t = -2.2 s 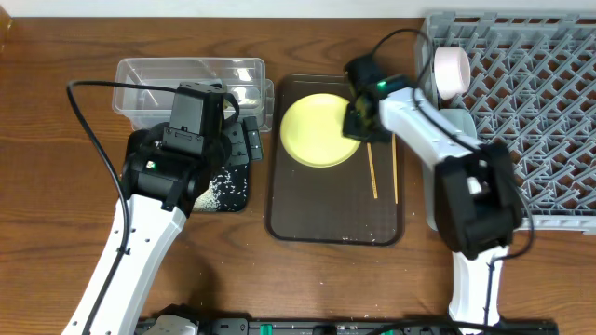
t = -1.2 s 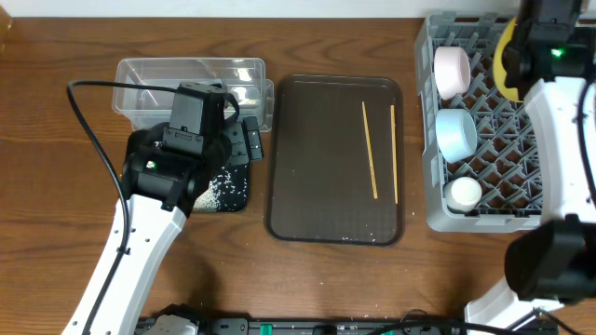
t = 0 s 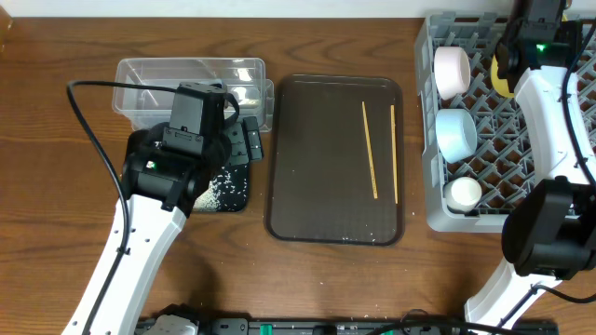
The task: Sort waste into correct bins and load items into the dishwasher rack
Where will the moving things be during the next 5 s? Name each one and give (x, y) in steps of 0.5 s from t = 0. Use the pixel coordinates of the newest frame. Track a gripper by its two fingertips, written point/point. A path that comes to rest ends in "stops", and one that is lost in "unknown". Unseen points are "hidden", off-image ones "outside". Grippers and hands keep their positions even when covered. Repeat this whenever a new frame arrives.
yellow plate: (508, 59) (505, 61) (499, 65) (483, 69) hidden hidden hidden hidden (480, 70) hidden (480, 70)
wooden chopstick: (370, 150) (370, 150) (370, 150) (370, 150) (370, 150) (370, 150) (370, 150) (371, 150) (372, 150) hidden (521, 104)
robot's right gripper: (570, 38)/(570, 38) (565, 40)/(565, 40) (544, 43)/(548, 43) (505, 47)/(536, 45) (492, 34)/(540, 32) (370, 97)/(396, 95) (359, 160)/(380, 159) (367, 185)/(381, 185) (376, 187)/(376, 187) (422, 117)/(422, 117) (515, 140)/(515, 140)

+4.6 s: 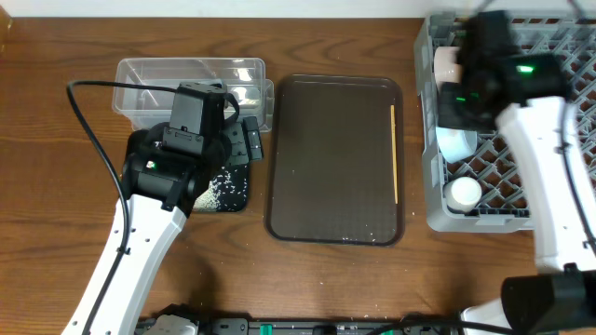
wooden chopstick: hidden (521, 104) (501, 147) (497, 154) hidden (497, 154) stops
wooden chopstick: (394, 154) (394, 154) (394, 154) (394, 154) (394, 154) (394, 154) (393, 154) (392, 154) (386, 155) (400, 132) (470, 104)
robot's right gripper: (452, 116)/(452, 116) (517, 147)/(518, 147) (505, 158)/(520, 159) (456, 95)/(469, 96) (363, 125)/(394, 121) (379, 142)/(401, 142) (384, 138)/(403, 139) (382, 142)/(400, 143) (384, 147)/(384, 147) (377, 132)/(377, 132) (495, 81)/(495, 81)

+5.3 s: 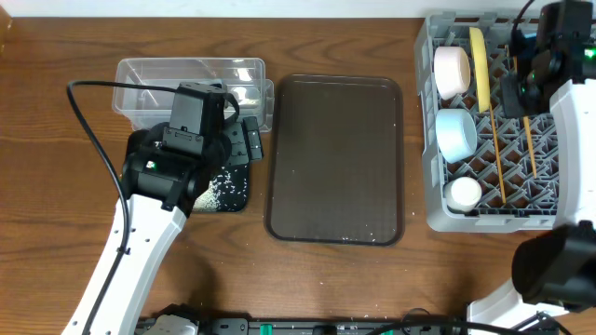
wooden chopstick: (524, 114) (502, 144) (492, 156) stops
robot's left gripper: (210, 135)/(256, 130) (210, 135)/(256, 130) (210, 135)/(256, 130) (210, 135)/(256, 130) (210, 134)/(256, 130) (210, 135)/(256, 130) (210, 135)/(256, 130) (210, 135)/(256, 130) (195, 116)/(244, 114) (168, 171)/(215, 172) (171, 185)/(217, 187)
robot's right gripper: (523, 102)/(523, 102) (492, 118)/(520, 115) (466, 97)/(515, 96) (492, 95)/(559, 83) (496, 116)/(570, 105) (431, 185)/(484, 174) (427, 195)/(478, 187) stops

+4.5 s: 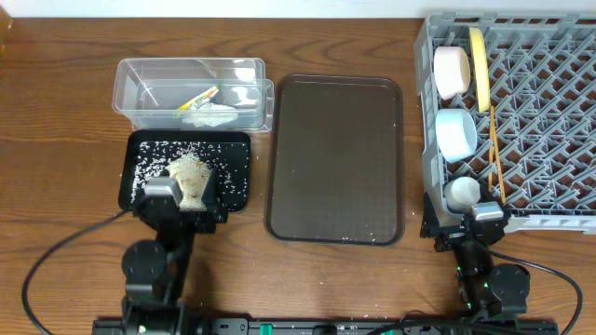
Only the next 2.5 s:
robot's left gripper: (168, 171)/(215, 172) (171, 185)/(217, 187) (174, 191)/(219, 192) stops

